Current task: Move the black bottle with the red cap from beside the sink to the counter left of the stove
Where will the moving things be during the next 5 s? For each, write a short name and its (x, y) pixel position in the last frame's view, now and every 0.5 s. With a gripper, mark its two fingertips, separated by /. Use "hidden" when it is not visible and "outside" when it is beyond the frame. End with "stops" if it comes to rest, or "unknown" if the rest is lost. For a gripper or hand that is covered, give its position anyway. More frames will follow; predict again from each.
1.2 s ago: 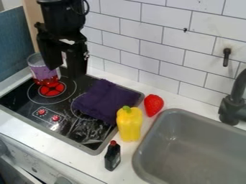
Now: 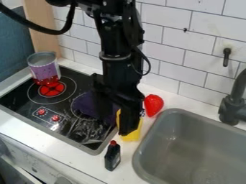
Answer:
black bottle with red cap: (113, 156) (113, 156) (113, 156) (113, 156) (113, 156) (111, 134) (86, 109) (32, 103) hidden hidden hidden
black robot gripper: (104, 119)/(126, 134) (99, 133)/(122, 148) (99, 141)/(121, 156) (103, 146)/(121, 158) (106, 151)/(120, 159) (105, 130)/(117, 137) (79, 105)/(92, 111) (28, 99)/(37, 103) outside outside outside

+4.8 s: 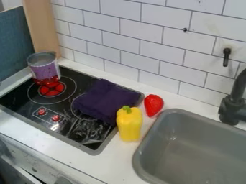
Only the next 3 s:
black bottle with red cap: hidden hidden (1, 113) (8, 120) (11, 122) stops
black robot gripper: outside (0, 105)/(1, 105) (0, 111)/(8, 110) (0, 120)/(15, 119) (1, 120)/(22, 117) (3, 109)/(27, 106) (13, 86)/(46, 87)

